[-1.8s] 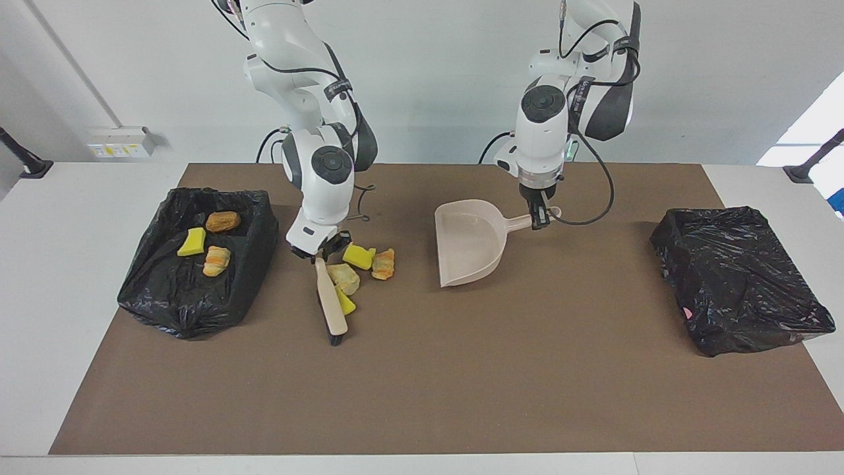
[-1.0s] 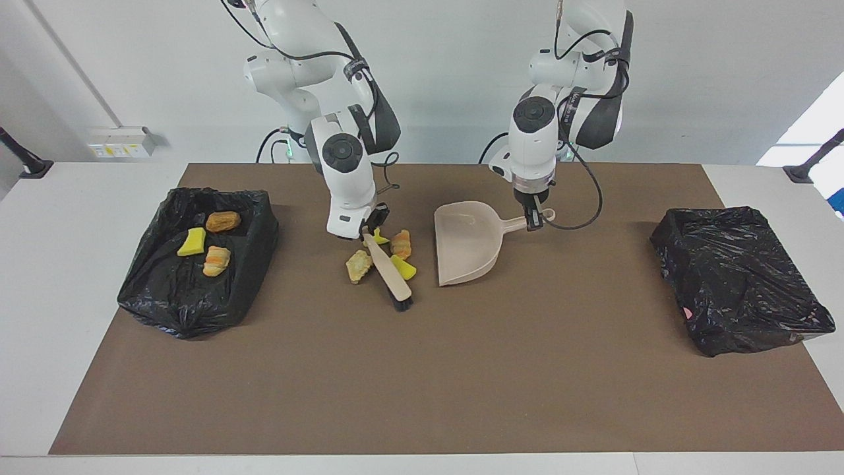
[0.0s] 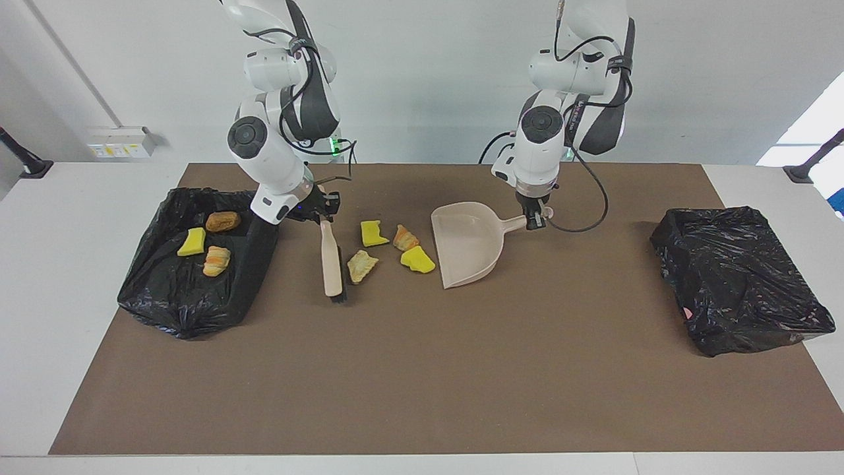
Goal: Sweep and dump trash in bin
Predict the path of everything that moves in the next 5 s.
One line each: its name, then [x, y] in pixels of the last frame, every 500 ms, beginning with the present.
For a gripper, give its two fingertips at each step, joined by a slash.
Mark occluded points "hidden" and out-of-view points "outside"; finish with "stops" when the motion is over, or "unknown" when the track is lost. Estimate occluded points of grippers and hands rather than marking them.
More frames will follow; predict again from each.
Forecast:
beige hand brush: [331, 257] [336, 245] [372, 236] [412, 229] [443, 222] [449, 221] [414, 214] [415, 188] [436, 184] [456, 188] [460, 194]
beige dustpan: [472, 241] [475, 244] [475, 244] [475, 244] [477, 249] [481, 251] [499, 256] [532, 250] [598, 230] [700, 218] [771, 216]
yellow sponge piece: [373, 234] [373, 234] [390, 231] [419, 221] [462, 216] [484, 215] [501, 218] [533, 210] [596, 187] [693, 174] [763, 171]
yellow sponge piece: [418, 260] [418, 260] [425, 260] [446, 255] [477, 256] [495, 256] [514, 260] [549, 253] [618, 233] [721, 216] [795, 212]
pale bread chunk: [361, 267] [362, 266] [393, 260] [427, 253] [453, 256] [468, 258] [487, 260] [520, 254] [587, 236] [692, 222] [762, 220]
golden croissant piece: [405, 239] [405, 239] [412, 239] [432, 233] [467, 231] [484, 230] [500, 233] [529, 226] [590, 204] [685, 191] [756, 188]
robot's left gripper: [527, 218]/[530, 228] [529, 220]/[533, 229] [529, 220]/[533, 229] [530, 220]/[534, 230] [534, 227]/[538, 236] [535, 227]/[539, 237] [554, 230]/[559, 239] [588, 218]/[594, 228] [656, 191]/[665, 201] [751, 168]/[763, 177] [831, 164]/[843, 173]
robot's right gripper: [321, 222]/[330, 220] [333, 211]/[342, 210] [366, 202]/[375, 201] [404, 197]/[412, 195] [446, 186]/[455, 183] [438, 186]/[447, 183] [399, 177]/[409, 175] [405, 149]/[415, 148] [428, 153]/[437, 153] [451, 160]/[460, 160] [454, 168]/[462, 167]

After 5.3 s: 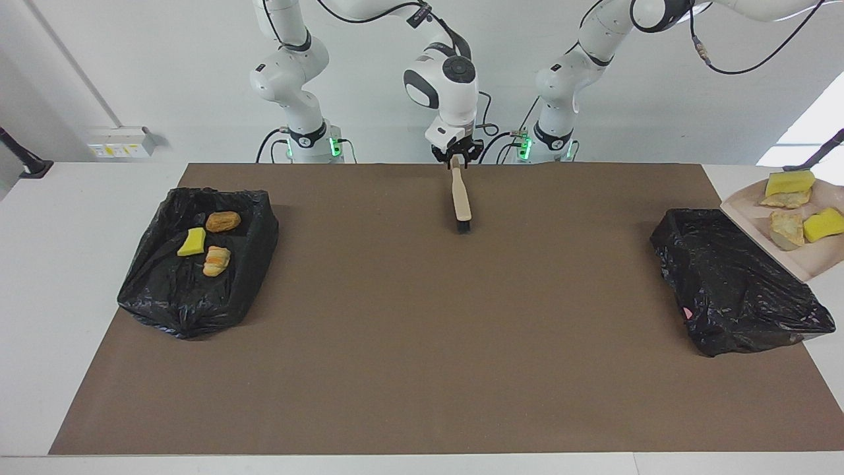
beige dustpan: [794, 226] [803, 248] [809, 255] [816, 249] [789, 236] [726, 227] [617, 247] [531, 278] [491, 314] [481, 322] [468, 322]
yellow sponge piece: [790, 182] [747, 213] [706, 227] [693, 229] stops
yellow sponge piece: [824, 224] [789, 256] [775, 268] [768, 275] [771, 289] [779, 300] stops
pale bread chunk: [786, 230] [745, 261] [730, 273] [739, 280] stops
golden croissant piece: [786, 198] [757, 227] [737, 248] [736, 254] hidden hidden [740, 252] stops
robot's left gripper: outside outside outside outside outside [802, 169]/[817, 178] [637, 176]/[652, 182] [531, 210]/[544, 213] [482, 252]/[494, 253] [468, 257]/[480, 258] [454, 261]/[466, 262]
robot's right gripper: [450, 168]/[465, 167] [436, 153]/[469, 153] [394, 142]/[432, 137] [318, 158]/[361, 148] [237, 166]/[283, 161] [192, 170]/[239, 171] stops

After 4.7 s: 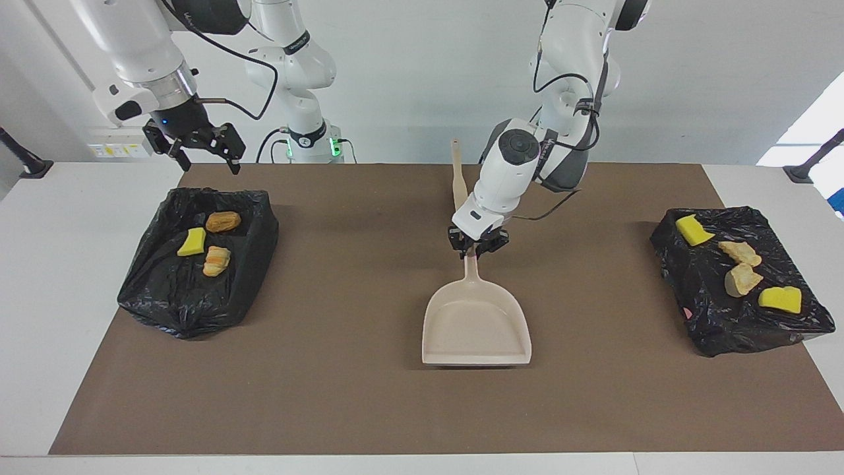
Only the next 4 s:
robot's left gripper: [462, 257]/[474, 258] [452, 263]/[464, 263] [465, 263]/[490, 263] [504, 253]/[541, 251] [573, 229]/[611, 229] [604, 200]/[643, 200] [649, 159]/[693, 158] stops

